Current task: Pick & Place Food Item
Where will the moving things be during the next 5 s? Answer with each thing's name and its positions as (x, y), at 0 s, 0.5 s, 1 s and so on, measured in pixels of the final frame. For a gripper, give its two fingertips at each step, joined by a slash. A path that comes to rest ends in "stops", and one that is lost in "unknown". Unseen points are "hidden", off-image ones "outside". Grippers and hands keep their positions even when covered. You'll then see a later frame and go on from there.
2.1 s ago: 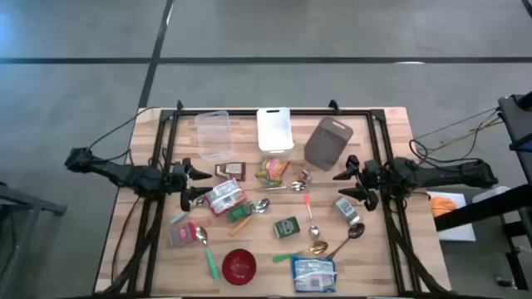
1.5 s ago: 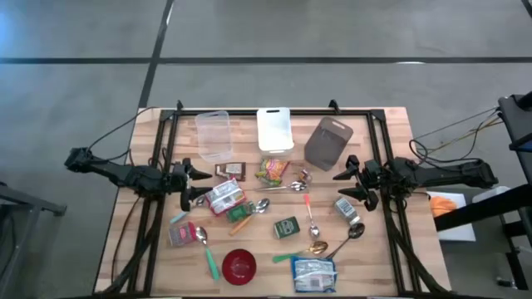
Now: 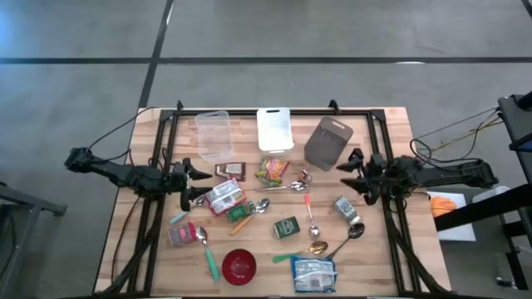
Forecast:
robot's left gripper: (213, 177)/(213, 189) (213, 177)/(213, 189) (211, 171)/(210, 179) (209, 168)/(208, 177) (213, 169)/(213, 178) (214, 169)/(214, 179) (214, 166)/(215, 175) stops
robot's right gripper: (340, 178)/(336, 167) (346, 154)/(341, 150) (329, 163)/(327, 163) (327, 171)/(333, 168) (338, 194)/(347, 187) (343, 203)/(352, 196) (340, 209)/(348, 201) (339, 209)/(347, 202) (336, 208)/(344, 200) (334, 208)/(342, 200) (328, 207)/(336, 198)

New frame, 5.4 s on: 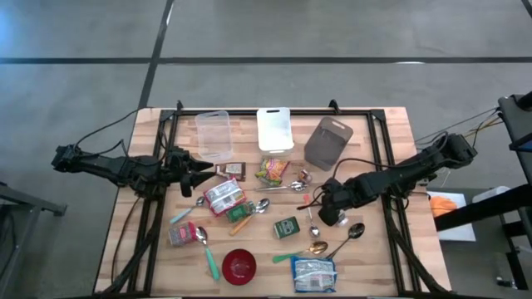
spice jar with white cap: (338, 213) (336, 214) (334, 215) (334, 216) (334, 216) (334, 216) (334, 216) (334, 216) (333, 212) (321, 194) (296, 147)
robot's left gripper: (214, 165)/(215, 174) (214, 165)/(215, 174) (214, 165)/(215, 173) (214, 165)/(215, 173) (214, 165)/(216, 173) (214, 165)/(216, 173) (214, 164)/(216, 173) (214, 164)/(216, 172) (214, 164)/(216, 172) (214, 157)/(216, 164) (228, 141)/(236, 152)
robot's right gripper: (326, 210)/(334, 202) (319, 216)/(324, 207) (320, 207)/(328, 200) (325, 207)/(334, 200) (325, 207)/(334, 200) (324, 214)/(337, 201) (321, 213)/(335, 200) (318, 217)/(327, 202) (321, 211)/(326, 203) (310, 182)/(318, 180) (297, 130)/(302, 133)

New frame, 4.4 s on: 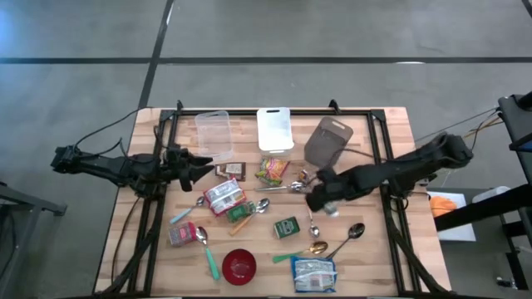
spice jar with white cap: (327, 203) (300, 154) (288, 136) (287, 133) (287, 131) (286, 130) (285, 130) (284, 130) (280, 130) stops
robot's left gripper: (213, 159)/(215, 166) (224, 143)/(231, 154) (249, 139)/(259, 151) (273, 141)/(281, 155) (266, 130)/(277, 141) (271, 133)/(281, 145) (270, 133)/(283, 147) (269, 128)/(285, 145) (270, 129)/(286, 146) (270, 128)/(285, 146) (272, 131)/(280, 140)
robot's right gripper: (314, 193)/(322, 189) (300, 136)/(305, 139) (291, 118)/(294, 122) (289, 114)/(292, 118) (289, 113)/(292, 117) (289, 112)/(292, 116) (289, 112)/(291, 116) (288, 113)/(290, 117) (280, 111)/(282, 115) stops

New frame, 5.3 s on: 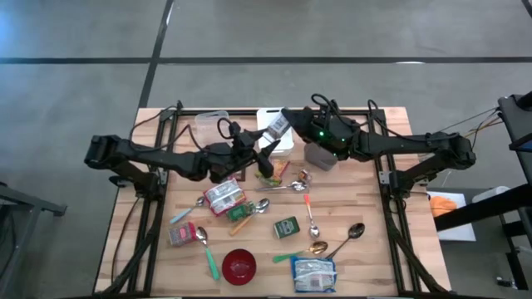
spice jar with white cap: (278, 127) (271, 130) (244, 120) hidden hidden hidden hidden hidden hidden (202, 152) (201, 154)
robot's left gripper: (272, 131)/(280, 141) (262, 131)/(270, 140) (233, 122)/(242, 129) (212, 122)/(220, 126) (203, 134)/(211, 141) (203, 138)/(206, 147) (205, 137)/(205, 146) (197, 146)/(198, 155) (199, 146)/(200, 159) (194, 141)/(196, 159) (206, 130)/(212, 147)
robot's right gripper: (281, 113)/(284, 117) (279, 112)/(284, 119) (286, 114)/(295, 117) (296, 118)/(307, 119) (296, 123)/(307, 122) (295, 127)/(306, 125) (294, 130)/(305, 127) (293, 130)/(304, 127) (293, 130)/(304, 127) (293, 130)/(304, 127) (298, 153)/(309, 146)

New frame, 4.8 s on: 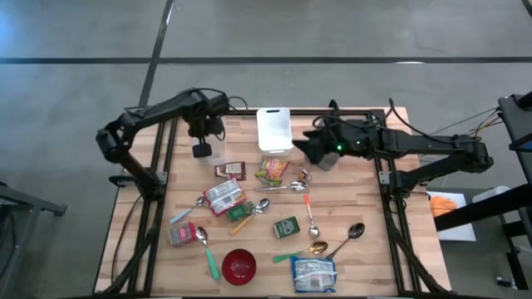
black metal spoon: (347, 240) (347, 240) hidden hidden hidden hidden hidden hidden hidden hidden (334, 240)
robot's left gripper: (198, 134)/(202, 152) (214, 128)/(222, 145) (228, 133)/(238, 149) (229, 133)/(239, 148) (230, 134)/(238, 151) stops
robot's right gripper: (292, 142)/(302, 135) (304, 175)/(316, 168) (334, 218)/(351, 211) (325, 243)/(346, 245) (318, 251)/(336, 243) (341, 248)/(340, 226) (350, 247)/(344, 226) (350, 250)/(342, 230) (350, 251)/(343, 233) (348, 243)/(346, 239) (349, 245)/(349, 245)

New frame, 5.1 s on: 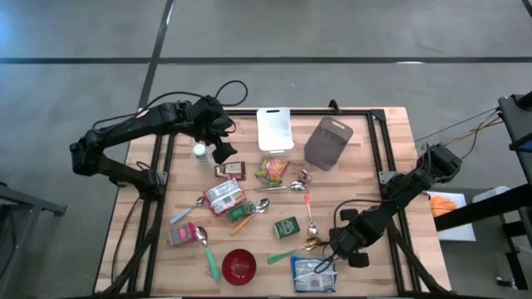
black metal spoon: (334, 240) (343, 223) (335, 184) (329, 154) (327, 144) (326, 142) (326, 140) (326, 143) stops
robot's right gripper: (349, 244)/(349, 244) (348, 229)/(348, 229) (332, 182)/(332, 183) (328, 154)/(328, 154) (332, 145)/(332, 145) (333, 140)/(333, 140) (326, 144)/(326, 144) (329, 149)/(330, 149) (327, 149)/(327, 149) (327, 149)/(327, 149) (326, 152)/(330, 152)

